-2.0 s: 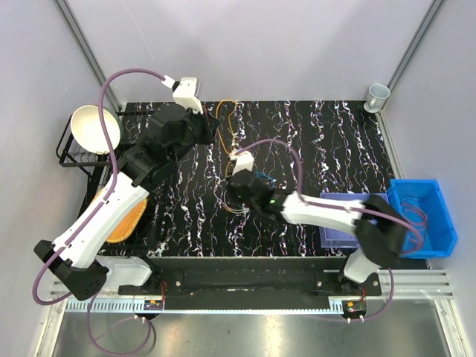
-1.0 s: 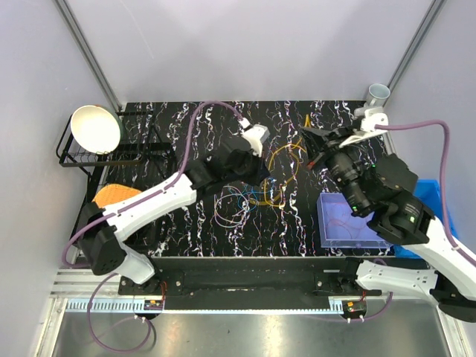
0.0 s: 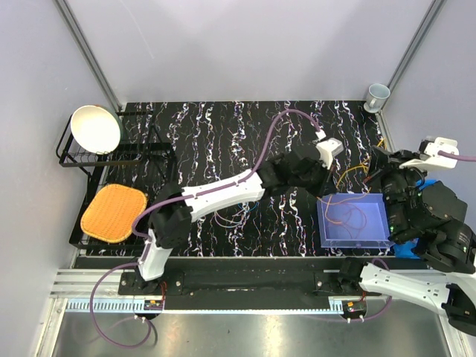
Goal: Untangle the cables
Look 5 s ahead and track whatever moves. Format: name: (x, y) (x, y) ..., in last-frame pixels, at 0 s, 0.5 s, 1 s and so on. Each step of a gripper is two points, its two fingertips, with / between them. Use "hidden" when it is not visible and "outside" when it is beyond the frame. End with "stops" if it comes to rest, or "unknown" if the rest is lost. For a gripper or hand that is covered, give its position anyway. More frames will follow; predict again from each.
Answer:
yellow-orange cable: (348, 190) (347, 199) (337, 206) (339, 207) (346, 208) (341, 213) (342, 215) (344, 215) stops
left gripper: (335, 190)/(332, 193) (343, 200)/(338, 203) (339, 205)/(332, 208) (333, 204)/(325, 208) (327, 201)/(318, 206) (321, 201)/(312, 205) (307, 202)/(298, 207) (289, 203)/(279, 210) (277, 202)/(267, 209) (265, 198)/(256, 206) (247, 198)/(237, 208)
right gripper: (373, 147)/(366, 182) (363, 160)/(354, 192) (336, 173)/(328, 204) (340, 176)/(332, 203) (358, 174)/(350, 196) (329, 182)/(321, 201) (317, 173)/(314, 194) (318, 159)/(323, 182) (318, 154)/(325, 180) (320, 153)/(325, 180) (317, 158)/(313, 176)

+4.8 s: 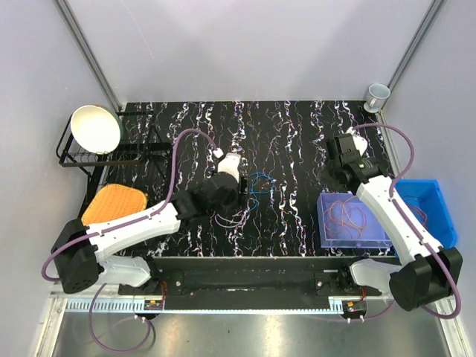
blue cable: (255, 190) (255, 190) (254, 190) (253, 191) (252, 192) (251, 193) (252, 193) (253, 193) (264, 153) (261, 145) (260, 159)
white cable: (231, 207) (231, 207) (231, 207) (231, 207) (231, 207) (231, 207) (231, 207) (231, 207) (244, 184) (251, 185) (235, 218)
left gripper: (248, 198)/(239, 208) (245, 199)/(233, 208) (243, 200)/(232, 207) (240, 200)/(231, 206) (234, 199)/(228, 204) (202, 202)/(198, 216) (184, 205)/(181, 219) (184, 205)/(181, 219) (185, 205)/(182, 219) (190, 204)/(186, 219) (221, 203)/(216, 217)
right gripper: (326, 158)/(323, 178) (296, 157)/(290, 170) (280, 165)/(274, 177) (267, 169)/(263, 180) (256, 170)/(254, 181) (249, 179)/(258, 181) (251, 181)/(255, 181) (253, 176)/(257, 177) (263, 141)/(266, 144) (259, 132)/(261, 135) (263, 142)/(265, 146)

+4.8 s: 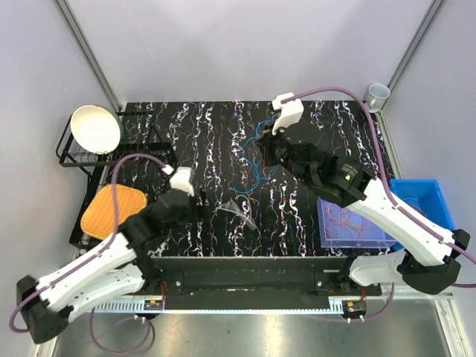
blue cable: (255, 159) (271, 160) (288, 161) (305, 155) (356, 156) (419, 170) hidden hidden hidden hidden (414, 212)
white cable: (238, 213) (229, 230) stops
left gripper: (210, 205)/(206, 219) (244, 199)/(238, 213) (224, 198)/(219, 213) (194, 204)/(188, 221) (185, 208)/(179, 226) (187, 209)/(180, 227) (188, 209)/(181, 227) (188, 209)/(181, 227) (186, 210)/(181, 227) (194, 209)/(190, 225) (218, 213)/(213, 227)
right gripper: (257, 140)/(260, 144) (274, 148)/(277, 152) (292, 147)/(293, 151) (300, 136)/(302, 139) (343, 130)/(345, 134) (412, 144)/(414, 148) (451, 169)/(458, 169) (460, 184)/(473, 179) (417, 155)/(419, 159) (327, 126)/(320, 143) (291, 143)/(287, 160)

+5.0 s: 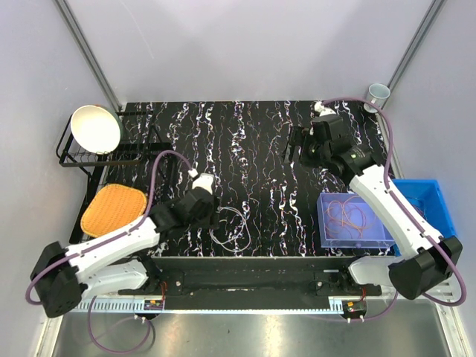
white cable: (229, 229) (229, 229) (229, 229) (232, 228) (230, 218) (228, 216) (226, 222) (225, 227) (230, 210) (237, 191) (265, 164)
left gripper: (220, 213)/(216, 228) (225, 219)/(220, 232) (222, 226)/(218, 233) (223, 223)/(221, 227) (218, 194)/(216, 198) (210, 188)/(208, 191) (201, 203)/(199, 206) (195, 213)/(193, 216) (195, 212)/(192, 220) (194, 211)/(191, 224) (192, 210)/(189, 225)
right gripper: (289, 144)/(285, 162) (290, 150)/(286, 168) (290, 150)/(286, 168) (287, 151)/(283, 168) (272, 164)/(279, 176) (256, 182)/(269, 190) (243, 200)/(255, 207) (236, 213)/(243, 217) (240, 193)/(246, 196) (245, 168)/(250, 172) (276, 141)/(279, 145)

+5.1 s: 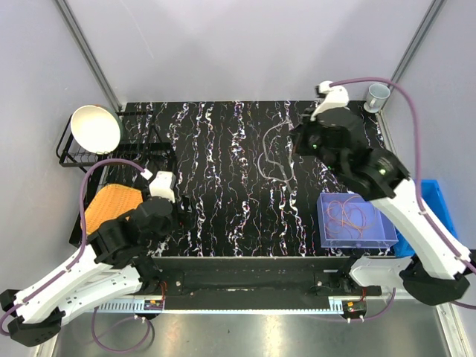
white cable: (277, 156) (318, 152) (342, 168) (349, 188) (342, 210) (342, 218) stops
right gripper: (289, 132)/(292, 136) (339, 127)/(341, 132) (365, 138)/(367, 142) (369, 153)/(371, 157) (333, 178)/(336, 182) (332, 188)/(337, 191) (338, 195)/(343, 197) (342, 205)/(348, 205) (350, 215)/(359, 212) (346, 197)/(356, 200) (329, 177)/(339, 185)

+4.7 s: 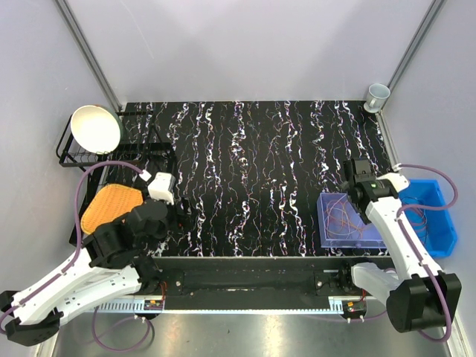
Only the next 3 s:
left gripper: (191, 211)/(187, 227) (194, 211)/(190, 226) (196, 208)/(191, 223) (193, 199)/(187, 212) (178, 179)/(168, 185) (169, 176)/(154, 178) (165, 177)/(150, 179)
right gripper: (344, 188)/(354, 195) (314, 167)/(325, 176) (279, 167)/(292, 175) (247, 182)/(260, 190) (251, 187)/(265, 198) stops

